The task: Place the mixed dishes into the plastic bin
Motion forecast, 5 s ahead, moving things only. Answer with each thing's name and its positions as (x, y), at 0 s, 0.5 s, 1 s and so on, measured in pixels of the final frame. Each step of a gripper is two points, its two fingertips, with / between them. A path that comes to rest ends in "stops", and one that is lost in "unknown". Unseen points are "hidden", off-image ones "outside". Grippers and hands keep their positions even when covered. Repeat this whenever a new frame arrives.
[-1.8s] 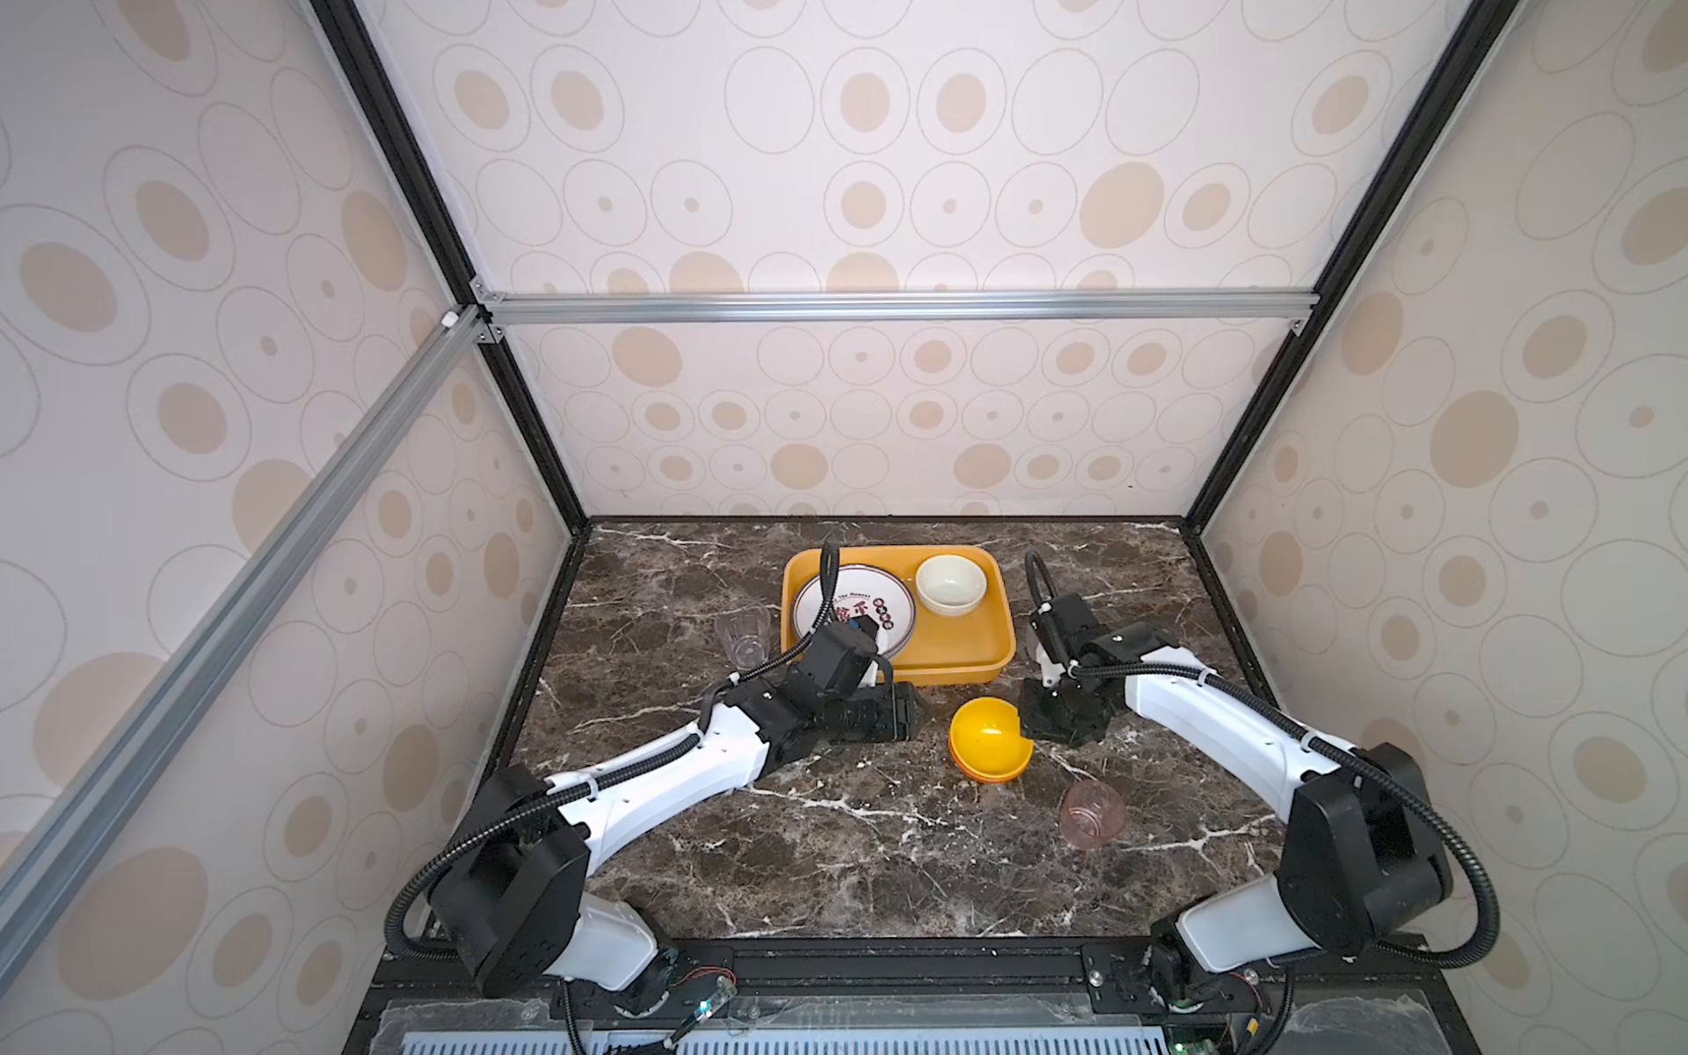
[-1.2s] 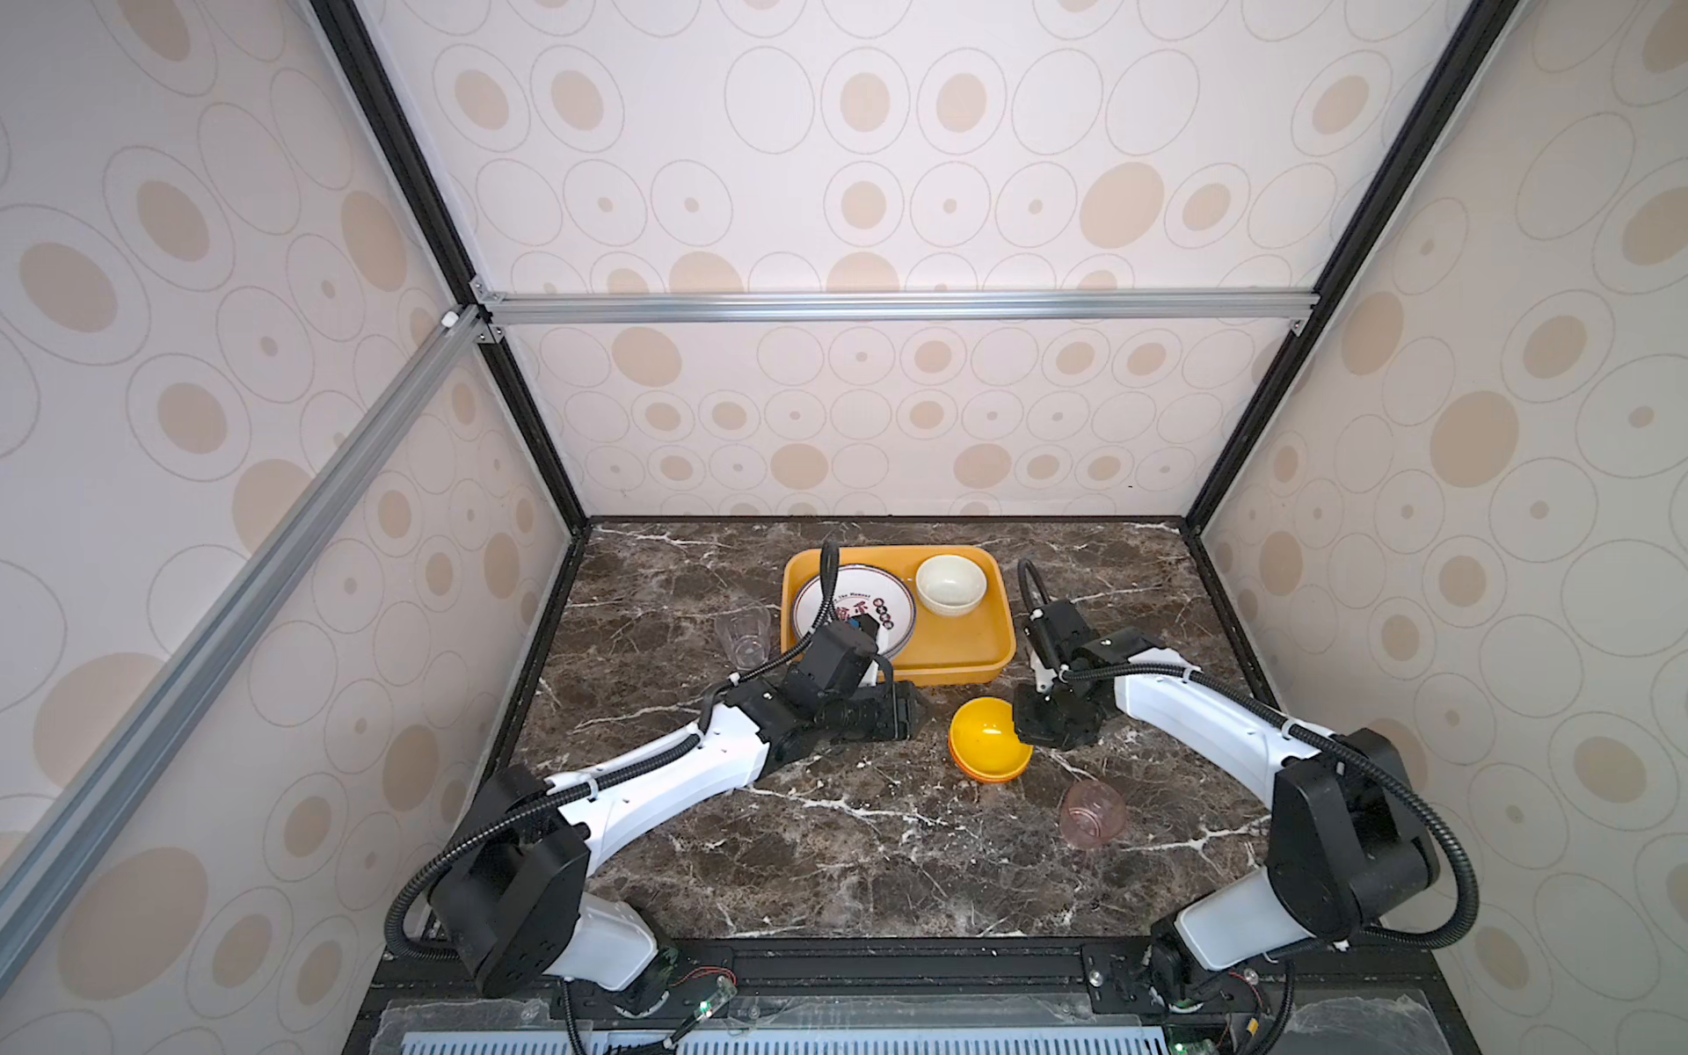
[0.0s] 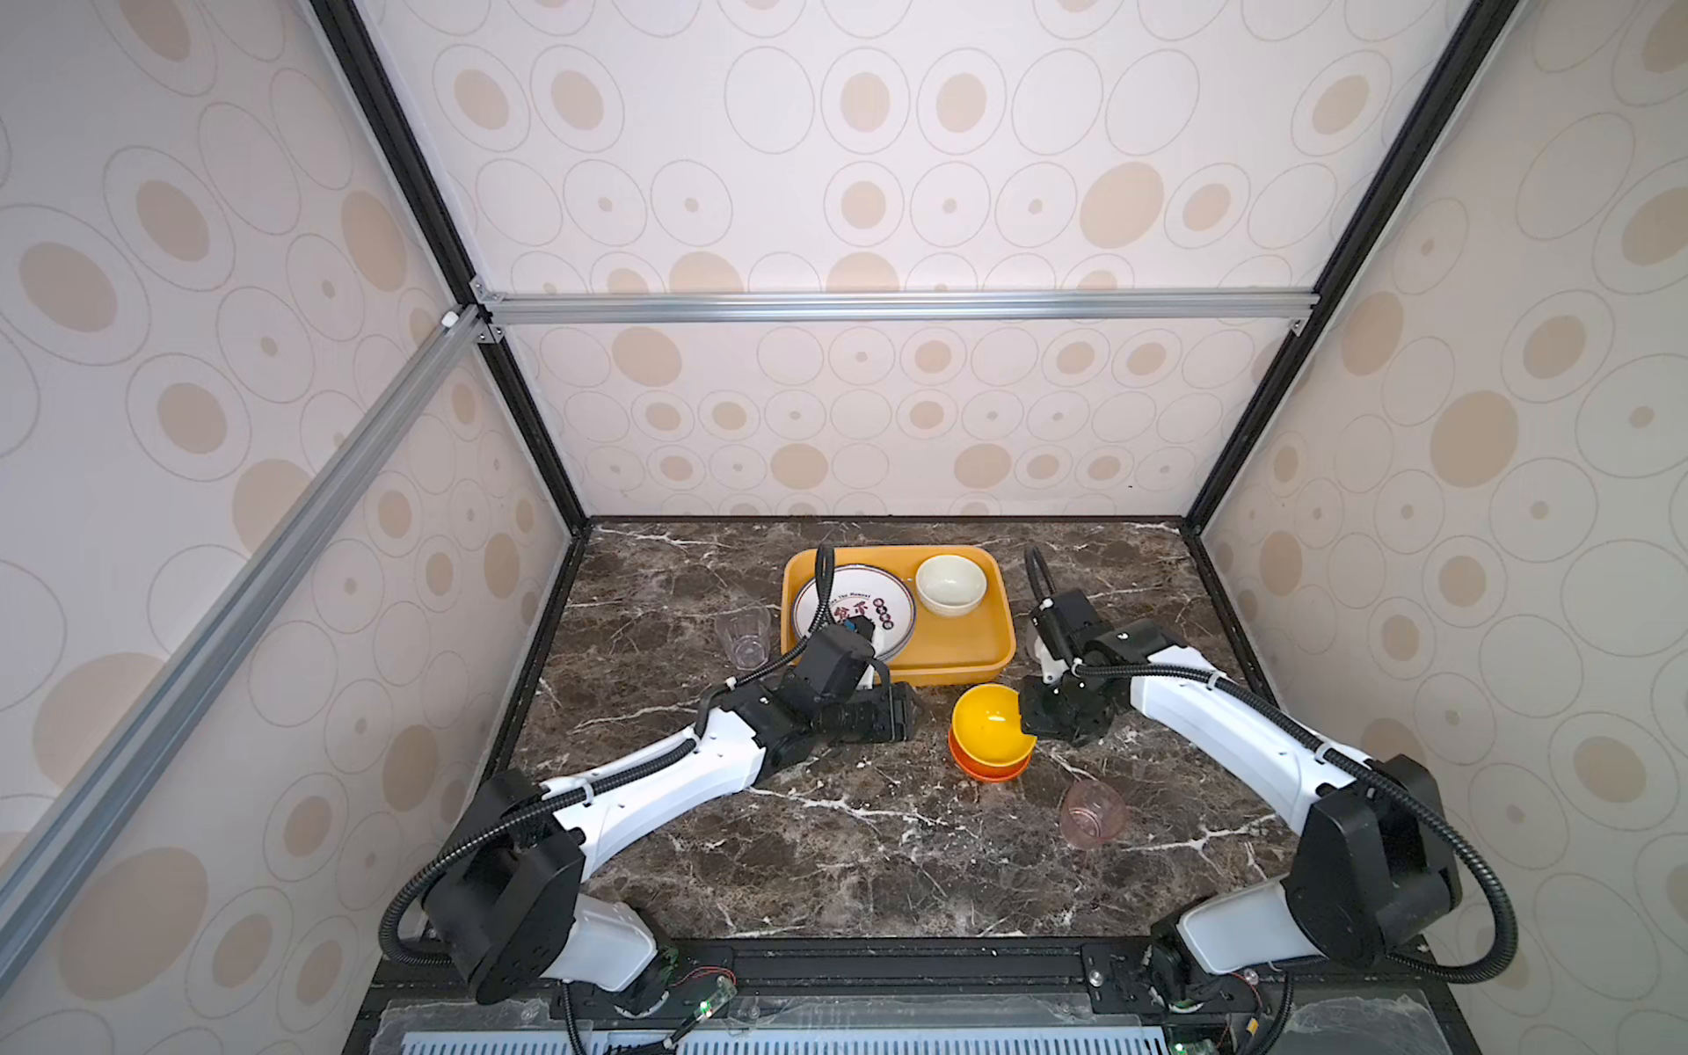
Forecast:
yellow bowl: (992, 723) (983, 673) (974, 624) (967, 584) (961, 577) stops
robot's left gripper: (889, 715)/(928, 712) (875, 696)/(915, 692) (852, 680)/(893, 672) (839, 672)/(880, 661) (831, 671)/(871, 658) (825, 680)/(866, 667) (823, 685)/(863, 671) (822, 689)/(862, 675) (822, 691)/(861, 677) (831, 693)/(869, 680) (869, 713)/(907, 705)
robot's right gripper: (1028, 726)/(1030, 727) (1020, 686)/(1022, 687) (1011, 629)/(1013, 629) (997, 583)/(999, 583) (995, 565)/(996, 566) (987, 567)/(988, 567) (984, 572)/(985, 572) (982, 579)/(984, 579) (977, 578)/(986, 582) (993, 574)/(1009, 581) (1015, 626)/(1035, 633)

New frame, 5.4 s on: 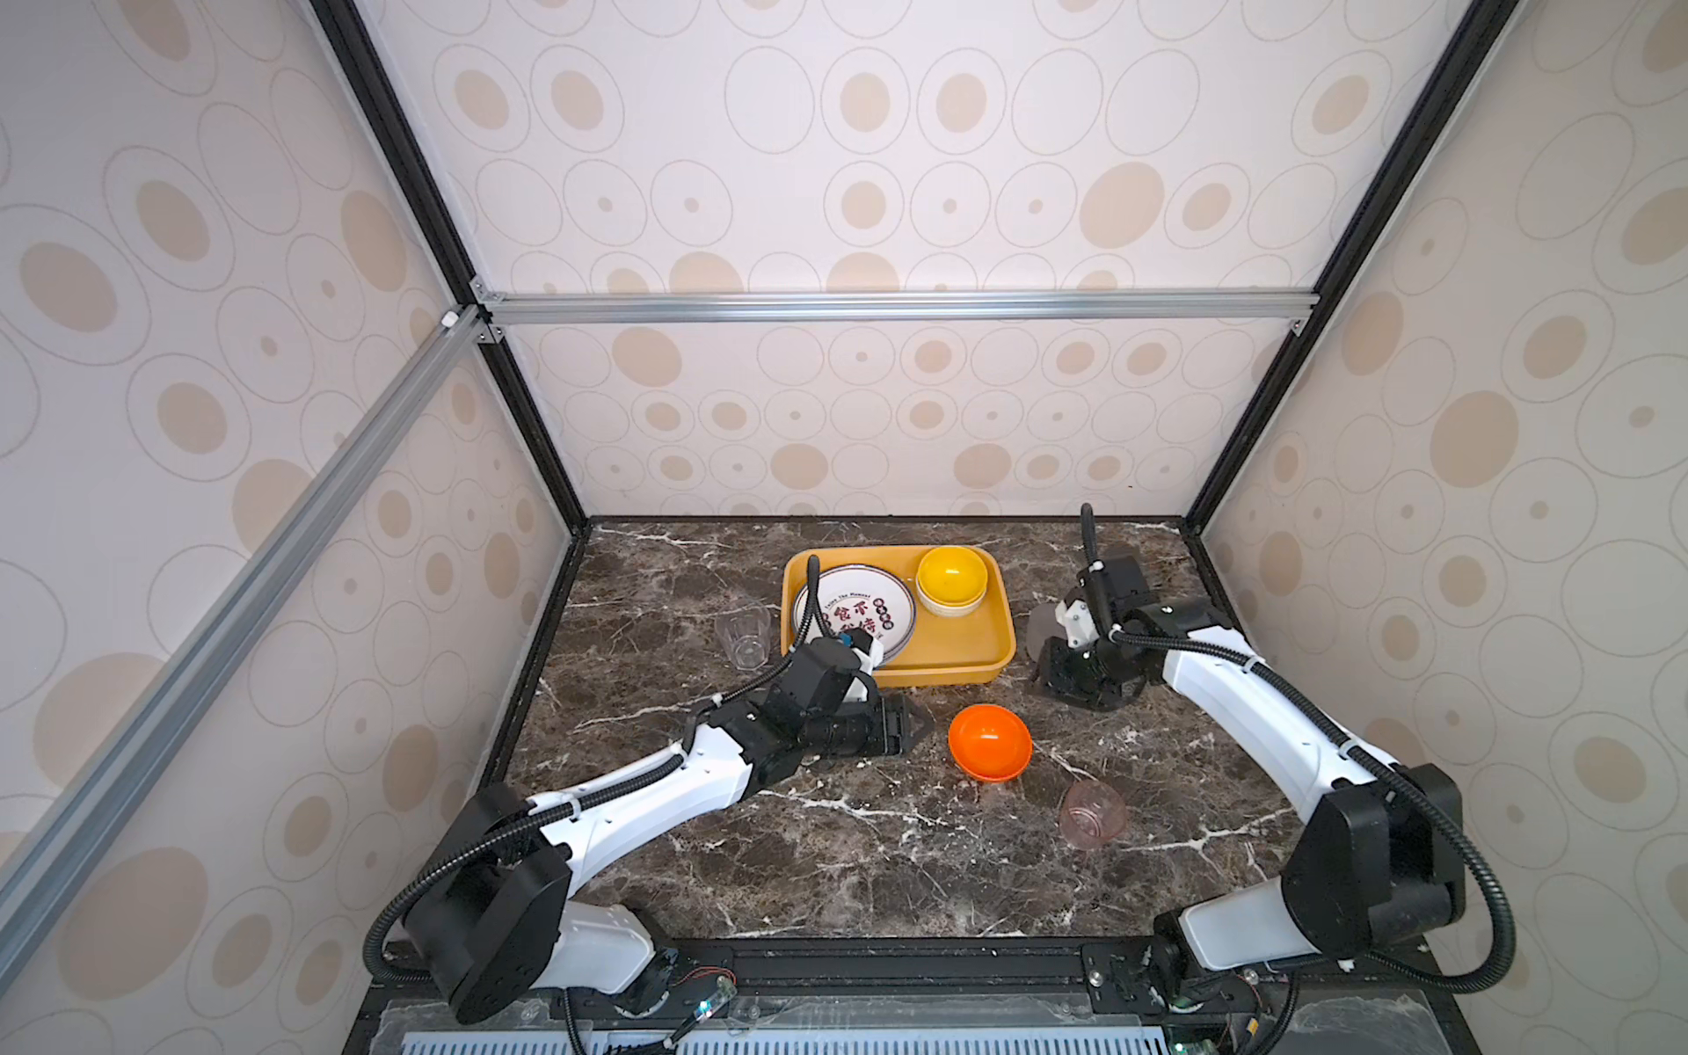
orange bowl: (989, 744) (989, 744) (989, 744) (991, 740) (987, 734) (984, 690) (969, 632) (956, 582) stops
robot's left gripper: (893, 729)/(932, 725) (909, 739)/(949, 740) (908, 739)/(948, 740) (908, 743)/(947, 744) (899, 729)/(940, 729) (864, 700)/(905, 694) (840, 690)/(881, 680) (830, 684)/(870, 672) stops
robot's right gripper: (1026, 685)/(1048, 692) (1023, 725)/(1043, 732) (1021, 741)/(1034, 747) (1024, 746)/(1026, 747) (1018, 742)/(1020, 743) (1017, 695)/(1018, 695) (1002, 632)/(1004, 632) (990, 586)/(991, 586) (983, 570)/(985, 570) stops

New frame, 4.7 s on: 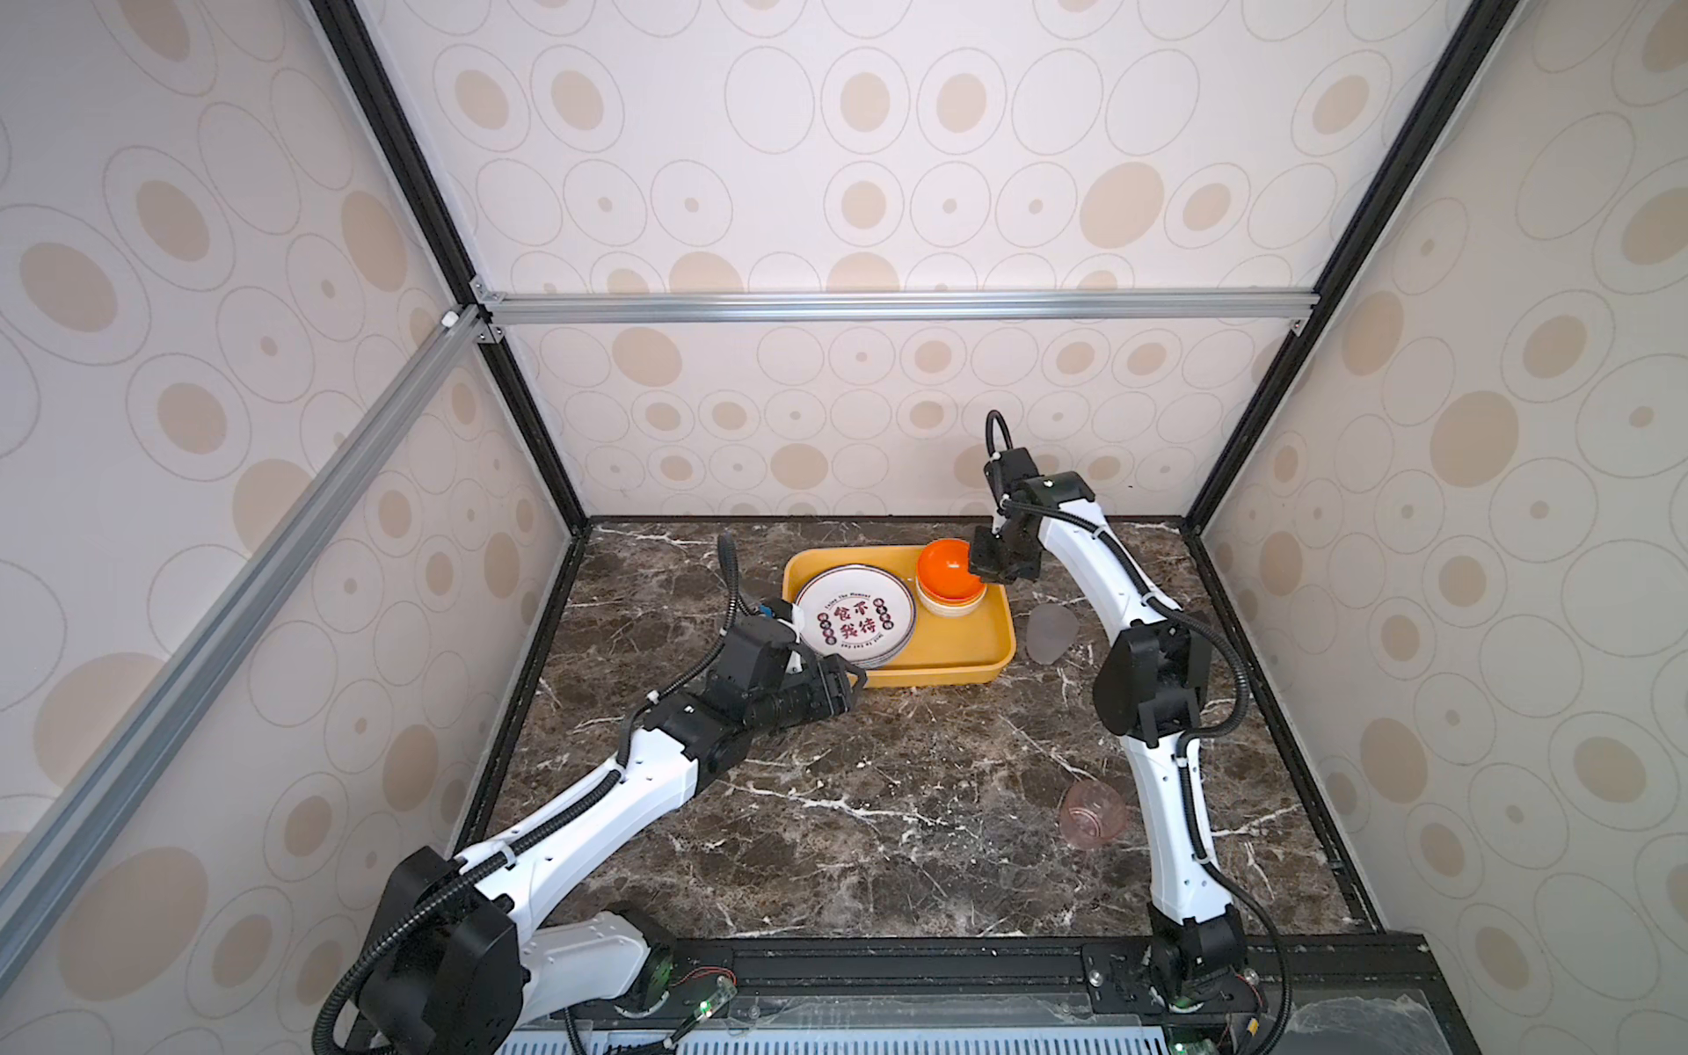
robot's left gripper: (822, 688)/(862, 675) (820, 691)/(860, 678) (819, 692)/(858, 679) (818, 695)/(858, 681) (818, 694)/(858, 681) (778, 684)/(817, 666) (717, 662)/(753, 639) (694, 640)/(722, 623) (706, 628)/(725, 618) stops
robot's right gripper: (983, 572)/(984, 572) (984, 574)/(985, 574) (983, 574)/(985, 575) (978, 575)/(991, 579) (1001, 577)/(1018, 581) (992, 611)/(1017, 618) (922, 660)/(954, 659) (876, 703)/(904, 694) (884, 713)/(911, 706) stops

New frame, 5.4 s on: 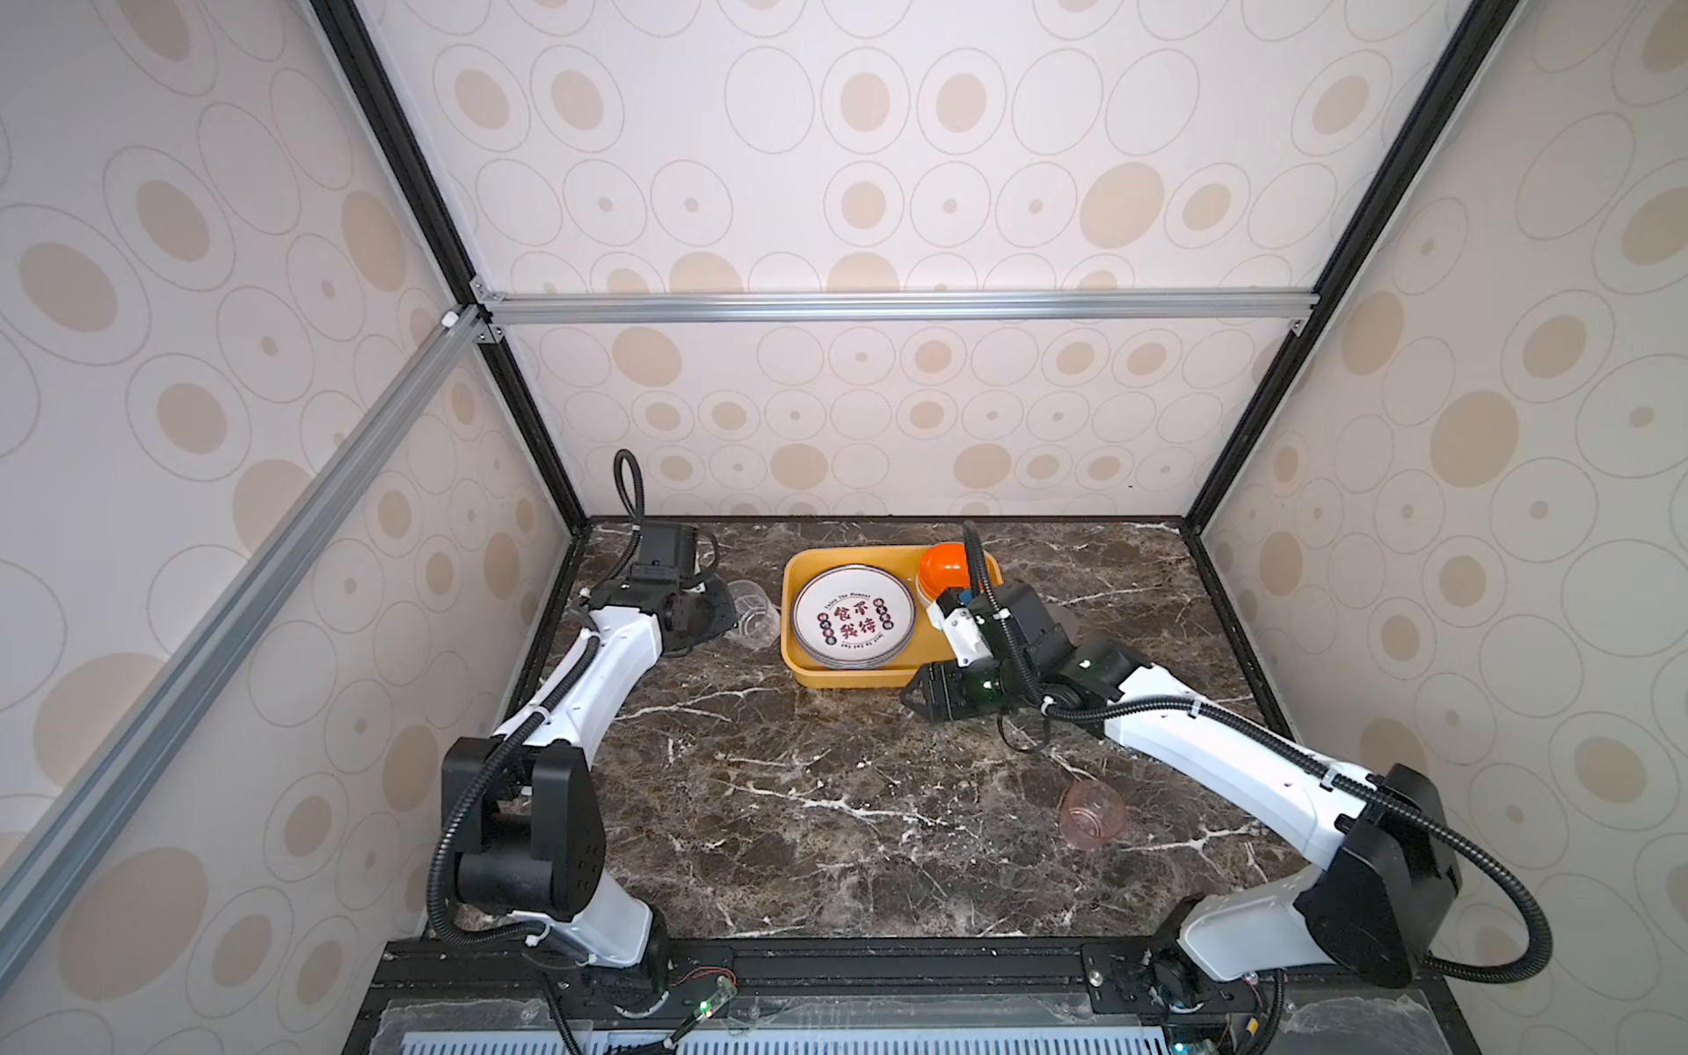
clear plastic cup: (749, 615) (828, 630) (870, 637) (887, 640) (901, 633) (926, 610) (955, 599) (963, 612) (966, 627) stops
robot's left gripper: (719, 618)/(723, 617) (794, 633)/(798, 632) (852, 638)/(856, 638) (865, 634)/(869, 634) (873, 618)/(886, 616) (870, 613)/(899, 607) (844, 630)/(877, 621) (833, 644)/(866, 634) stops
robot's right gripper: (899, 696)/(929, 690) (903, 638)/(935, 634) (885, 617)/(916, 616) (896, 618)/(917, 618) (921, 619)/(925, 619) (959, 598)/(962, 598) (993, 587)/(996, 587) (993, 606)/(995, 606) (995, 620)/(997, 620) (998, 626)/(1000, 626) (997, 634)/(999, 635)

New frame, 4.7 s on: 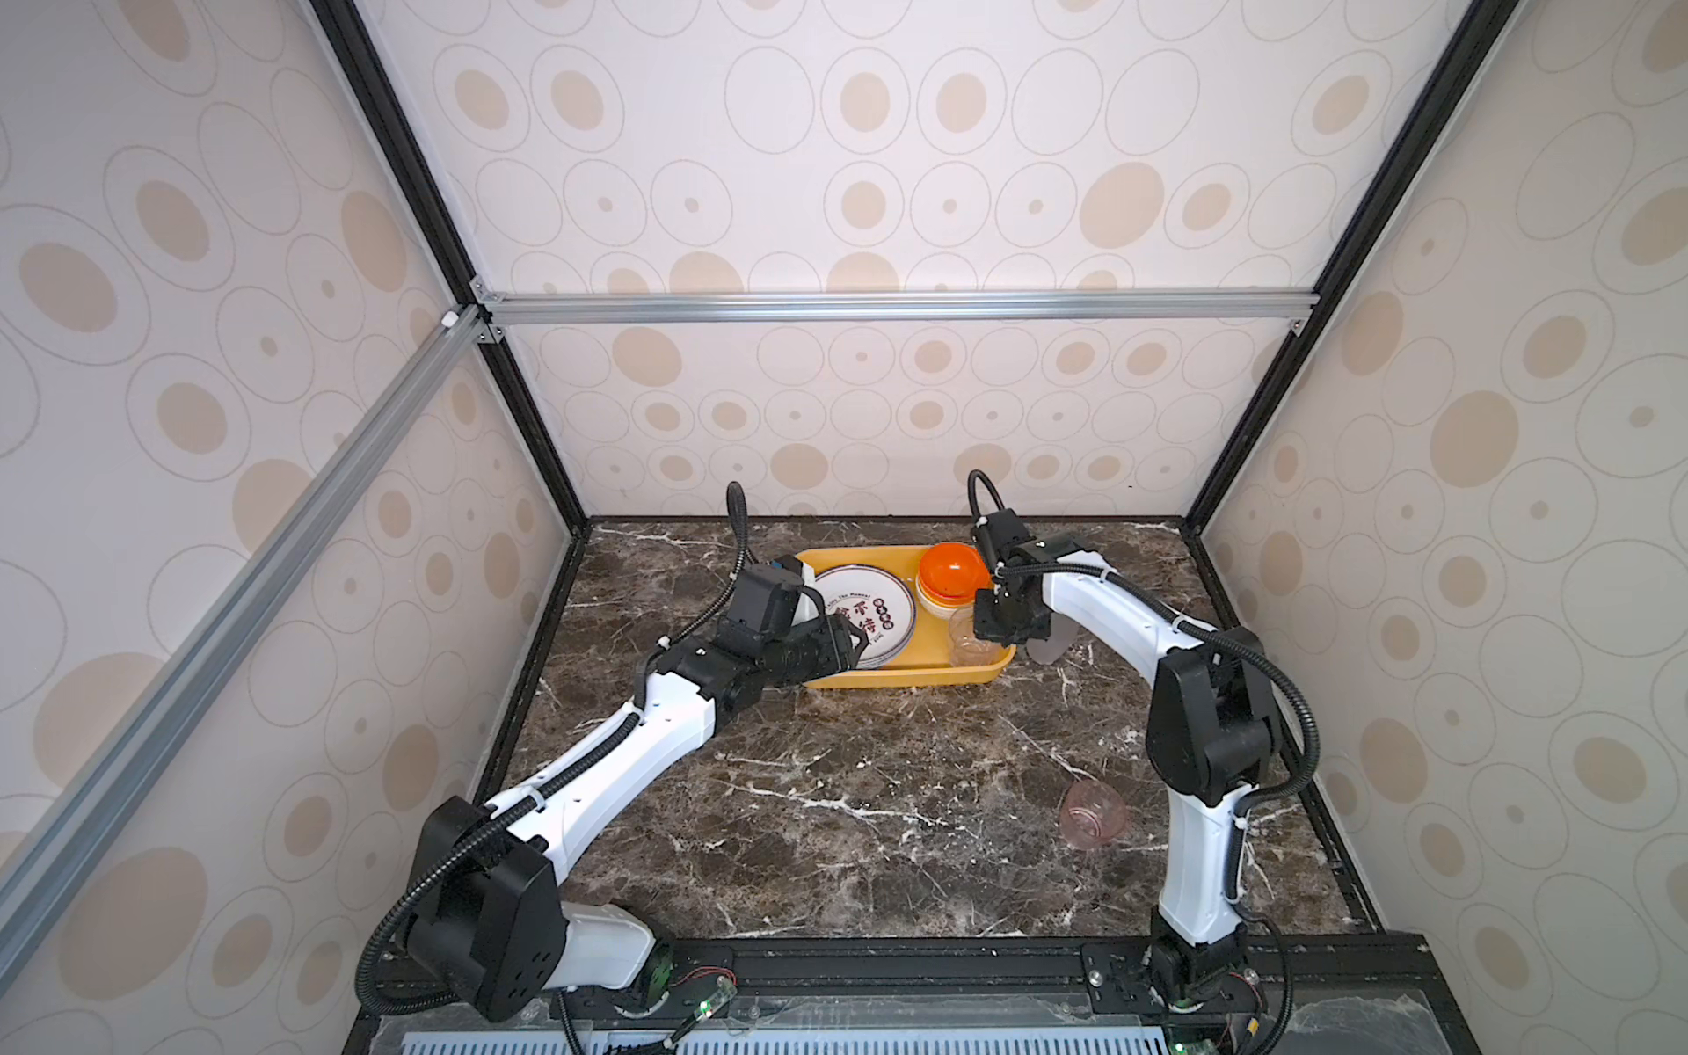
robot's left gripper: (832, 648)/(864, 638) (827, 650)/(859, 640) (824, 655)/(857, 644) (830, 663)/(862, 652) (868, 676)/(899, 669) (905, 686)/(940, 685) (925, 690)/(962, 694) (922, 688)/(960, 693) (922, 688)/(959, 694) (920, 687)/(957, 692) (906, 687)/(944, 691)
robot's right gripper: (998, 631)/(1000, 631) (997, 633)/(999, 633) (990, 626)/(1003, 628) (1000, 606)/(1017, 608) (1023, 629)/(1046, 632) (1061, 642)/(1089, 652) (1068, 629)/(1092, 643) (1066, 628)/(1083, 639) (1071, 637)/(1078, 641) (1078, 639)/(1080, 640) (1086, 629)/(1087, 630)

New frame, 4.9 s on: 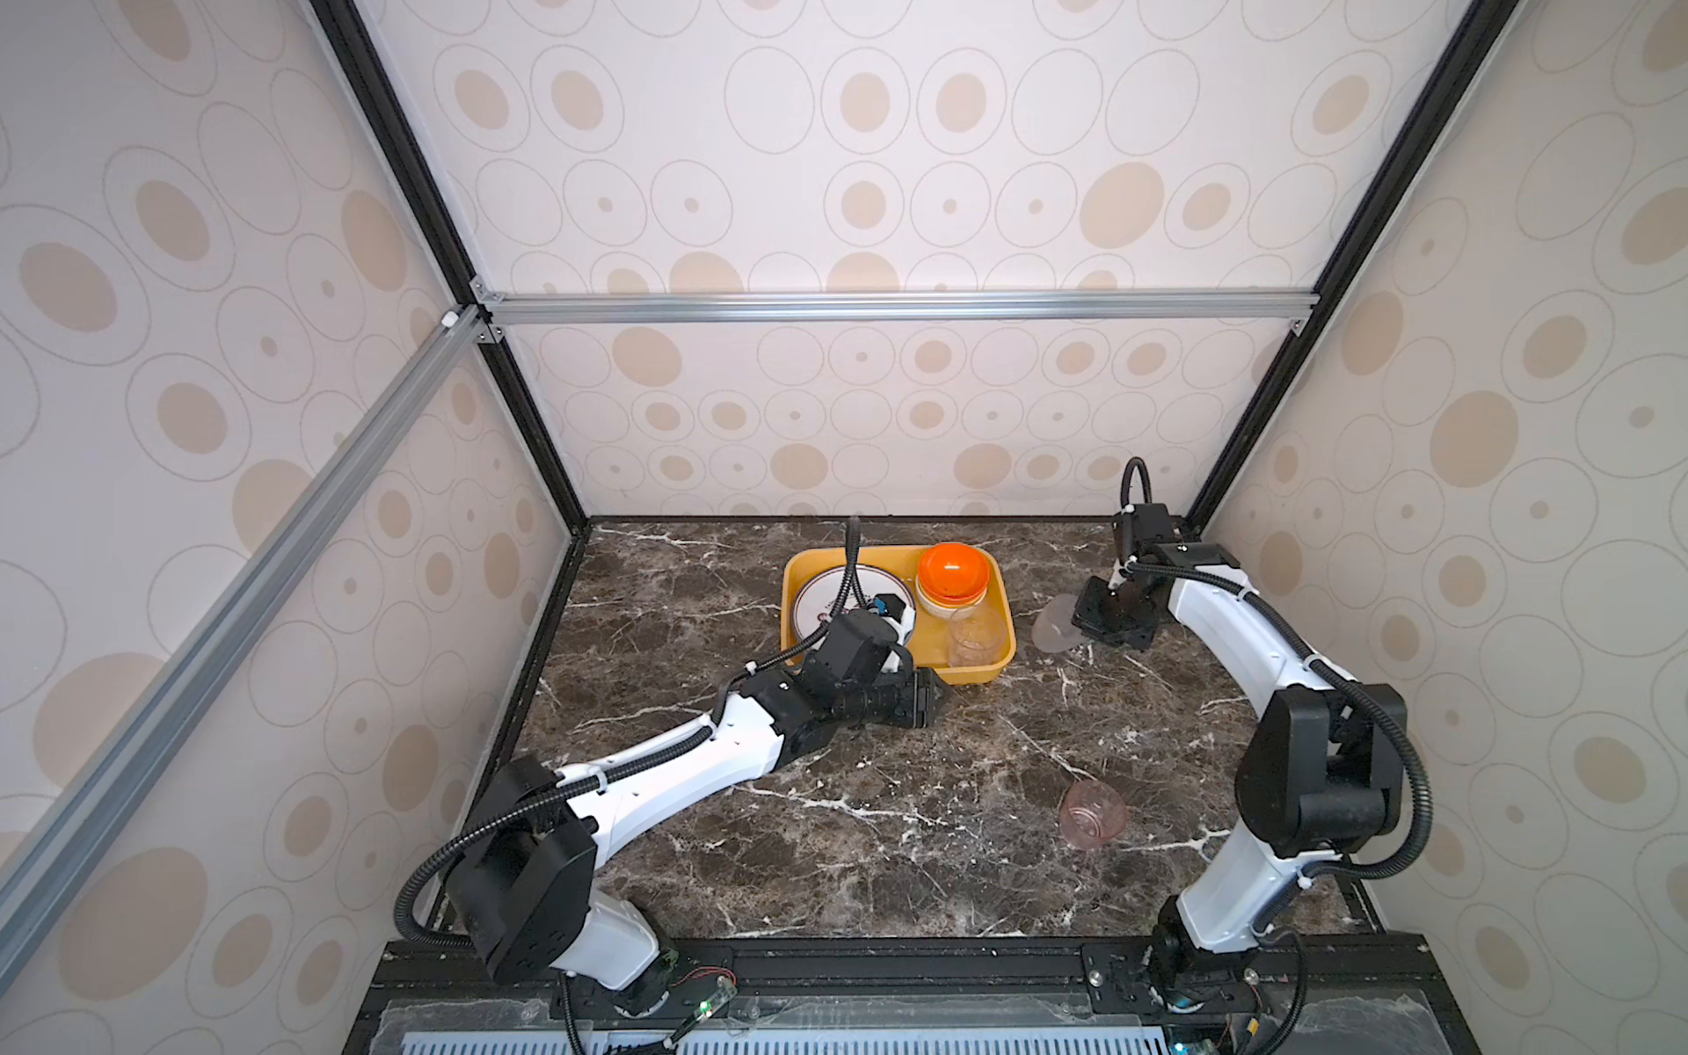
frosted grey cup: (1058, 622) (1042, 617) (1008, 601) (986, 609) (981, 617) (976, 625) stops
robot's left gripper: (910, 687)/(948, 692) (883, 681)/(923, 681) (869, 679)/(908, 678) (864, 680)/(903, 677) (860, 682)/(898, 679) (858, 685)/(896, 681) (855, 685)/(893, 681) (853, 685)/(890, 681) (852, 687)/(889, 682) (856, 689)/(892, 684) (874, 693)/(910, 690)
robot's right gripper: (1087, 628)/(1089, 629) (1068, 621)/(1070, 622) (1035, 602)/(1037, 602) (1015, 602)/(1016, 603) (1011, 610)/(1013, 610) (1001, 612)/(1002, 612) (999, 615)/(1000, 615) (997, 619)/(999, 619) (990, 617)/(1001, 618) (992, 608)/(1011, 610) (1009, 621)/(1033, 625)

